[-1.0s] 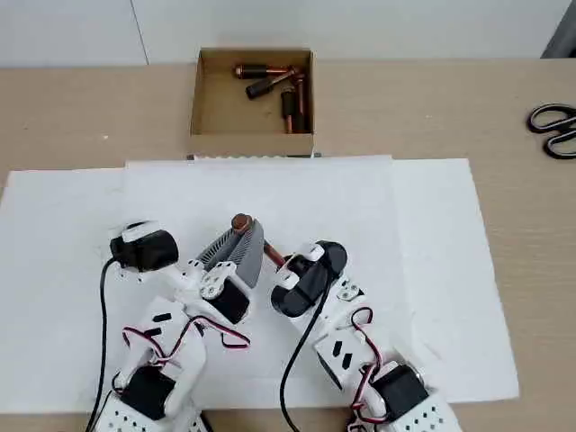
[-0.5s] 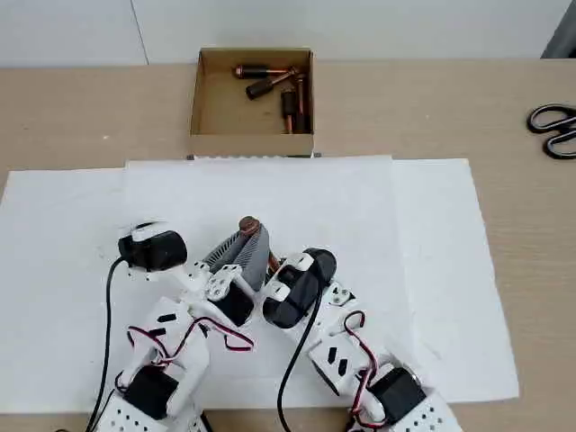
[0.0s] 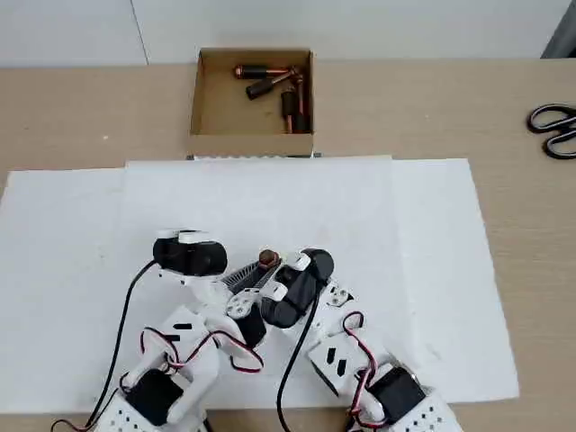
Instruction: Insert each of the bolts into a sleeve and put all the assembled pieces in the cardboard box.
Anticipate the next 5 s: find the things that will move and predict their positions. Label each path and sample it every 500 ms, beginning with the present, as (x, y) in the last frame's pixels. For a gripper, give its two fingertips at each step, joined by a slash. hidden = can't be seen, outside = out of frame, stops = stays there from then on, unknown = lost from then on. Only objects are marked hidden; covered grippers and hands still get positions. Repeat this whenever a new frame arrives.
copper-coloured bolt: (275, 273) (278, 279) (293, 268) (318, 253) (347, 202) hidden hidden (311, 74) (294, 85) (273, 99) (261, 107)
black sleeve: hidden hidden hidden hidden (347, 203) hidden hidden hidden hidden hidden (260, 107)
left gripper: (264, 261)/(280, 261) (254, 258)/(280, 286) (208, 248)/(227, 259) (162, 233)/(175, 231) (154, 234)/(167, 231) (150, 236)/(164, 234) stops
right gripper: (272, 287)/(289, 273) (270, 289)/(287, 274) (285, 278)/(302, 265) (309, 260)/(328, 249) (334, 201)/(358, 192) (337, 111)/(357, 104) (322, 82)/(340, 76) (313, 79)/(331, 73) (298, 80)/(318, 72) (279, 81)/(303, 71) (282, 60)/(307, 51)

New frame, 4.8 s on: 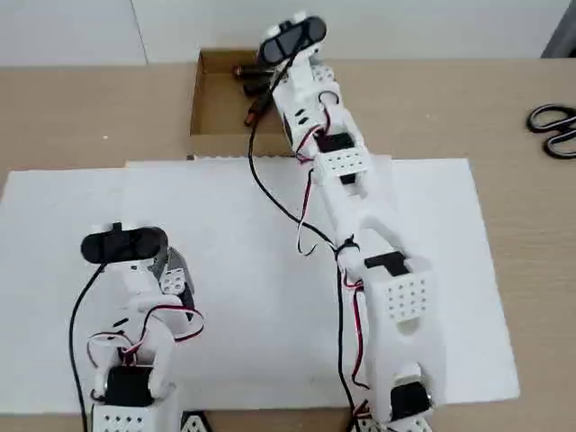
right gripper: (268, 81)/(294, 70) (301, 30)/(325, 22) (339, 82)/(366, 76) (396, 136)/(426, 134) (408, 192)/(435, 191) (384, 254)/(402, 251) (374, 264)/(389, 261) stops

